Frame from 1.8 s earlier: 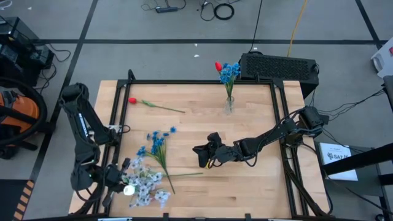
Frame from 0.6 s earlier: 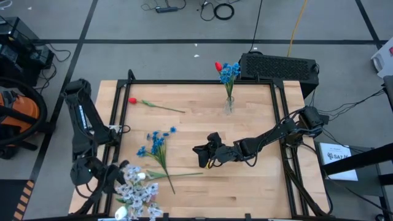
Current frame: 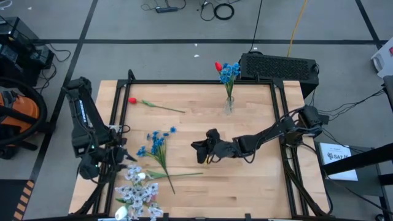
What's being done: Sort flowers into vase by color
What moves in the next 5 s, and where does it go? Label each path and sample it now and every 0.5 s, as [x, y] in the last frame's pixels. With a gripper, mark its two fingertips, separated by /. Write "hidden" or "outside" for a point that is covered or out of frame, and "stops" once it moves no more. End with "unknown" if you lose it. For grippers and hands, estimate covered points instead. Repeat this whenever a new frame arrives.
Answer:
blue flower sprig: [158, 151] [158, 151] [158, 151] [158, 151] [163, 149] [168, 146] [176, 145] [175, 146] [175, 147] [187, 145] [206, 163]
robot's left gripper: [137, 161]/[136, 167] [144, 145]/[144, 151] [144, 145]/[145, 150] [144, 146]/[145, 151] [145, 146]/[145, 151] [145, 147]/[145, 152] [145, 146]/[145, 151] [144, 147]/[145, 152] [144, 147]/[145, 152] [144, 148]/[145, 153] [145, 156]/[145, 159]
robot's right gripper: [191, 144]/[192, 143] [171, 144]/[172, 142] [163, 153]/[166, 148] [161, 164]/[165, 156] [161, 167]/[164, 158] [176, 159]/[178, 153] [183, 155]/[185, 151] [182, 155]/[187, 147] [187, 156]/[187, 155] [197, 152]/[197, 152] [214, 174]/[214, 174]

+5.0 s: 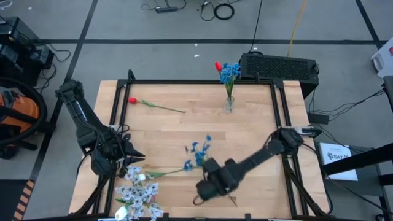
blue flower sprig: [206, 163] [212, 156] [222, 136] [232, 114] [242, 93] [248, 75] [241, 73] [235, 78] [229, 83] stops
robot's left gripper: [145, 156]/[145, 159] [152, 152]/[152, 153] [161, 143]/[161, 143] [166, 125]/[166, 125] [166, 120]/[166, 120] [166, 120]/[166, 120] [166, 120]/[166, 120] [166, 122]/[166, 123] stops
robot's right gripper: [214, 174]/[214, 174] [220, 171]/[220, 171] [224, 149]/[224, 149] [236, 114]/[236, 114] [237, 93]/[237, 93] [239, 86]/[239, 86] [234, 82]/[234, 82] [229, 87]/[229, 87] [226, 91]/[226, 91] [226, 91]/[227, 90] [226, 94]/[227, 91]

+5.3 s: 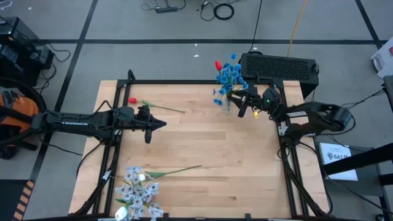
white tulip: [163, 173] [163, 173] [163, 173] [163, 173] [163, 173] [163, 173] [163, 173] [163, 173] [164, 173] [167, 169] [181, 148]
robot's left gripper: [166, 123]/[166, 123] [166, 123]/[166, 123] [166, 123]/[166, 123] [166, 122]/[166, 122] [165, 121]/[166, 123] [164, 127]/[165, 129] [154, 134]/[154, 137] [149, 138]/[149, 141] stops
robot's right gripper: [227, 96]/[229, 91] [235, 99]/[238, 94] [237, 110]/[237, 109] [234, 119]/[234, 119] [225, 129]/[225, 129] [204, 145]/[204, 145] [180, 158]/[180, 158] [174, 171]/[175, 167] [175, 175]/[175, 169] [183, 170]/[183, 170] [201, 149]/[201, 149]

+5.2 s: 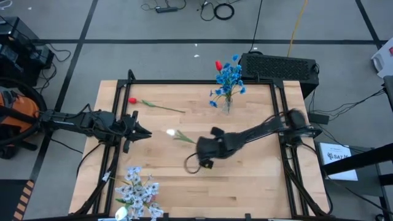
white tulip: [187, 139] [181, 116] [177, 112] [173, 116] [173, 114] [170, 116] [159, 122] [158, 123] stops
robot's left gripper: [152, 134]/[151, 136] [158, 127]/[158, 129] [168, 126]/[168, 129] [170, 128]/[169, 131] [170, 127]/[169, 133] [169, 125]/[169, 132] [169, 126]/[168, 133] stops
robot's right gripper: [205, 148]/[205, 148] [193, 132]/[193, 132] [187, 127]/[187, 127] [186, 130]/[186, 130] [185, 130]/[185, 130] [184, 132]/[184, 132] [173, 136]/[173, 136] stops

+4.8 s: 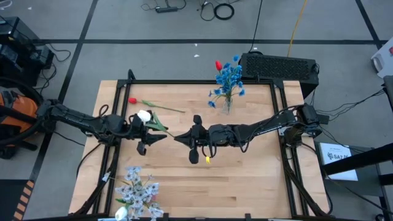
white tulip: [158, 125] [158, 125] [157, 125] [155, 125] [151, 125] [136, 127] [126, 133] [123, 146] [114, 161] [101, 172] [99, 176]
robot's left gripper: [168, 128]/[167, 136] [173, 130]/[172, 137] [174, 129]/[173, 136] [173, 136]/[173, 136] [164, 135]/[164, 135] [142, 135]/[142, 135] [137, 148]/[137, 148] [131, 159]/[131, 159] [124, 173]/[124, 173] [116, 184]/[116, 184] [115, 186]/[115, 186]
robot's right gripper: [175, 138]/[175, 138] [174, 137]/[174, 137] [174, 136]/[174, 136] [174, 136]/[174, 136] [178, 141]/[180, 136] [183, 148]/[185, 144] [190, 153]/[190, 153] [192, 159]/[192, 159] stops

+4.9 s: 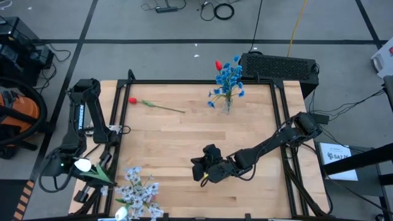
white tulip: [99, 176] [101, 180] [108, 181] [115, 180] [120, 181] stops
white tulip: [126, 208] [128, 211] [133, 216] [139, 217] [147, 219] [145, 218] [143, 216] [141, 215] [141, 213] [141, 209] [140, 202]
white blossom bunch: [138, 193] [139, 194] [141, 196] [147, 198] [157, 201] [156, 200] [155, 199] [155, 198] [156, 198] [157, 194] [158, 188]
pink vase: [151, 198] [151, 198] [152, 198] [153, 198] hidden hidden hidden [161, 198] hidden hidden hidden
robot's left gripper: [115, 186]/[115, 186] [120, 189]/[120, 189] [122, 192]/[122, 192] [131, 186]/[131, 186] [136, 190]/[136, 190] stops
robot's right gripper: [191, 160]/[191, 160] [191, 159]/[191, 159] [191, 159]/[191, 159] [190, 162]/[190, 162] [193, 173]/[193, 173] [198, 199]/[198, 199] [172, 206]/[172, 205] [164, 204]/[166, 195] [158, 205]/[160, 194] [156, 197]/[159, 187] [156, 193]/[157, 189]

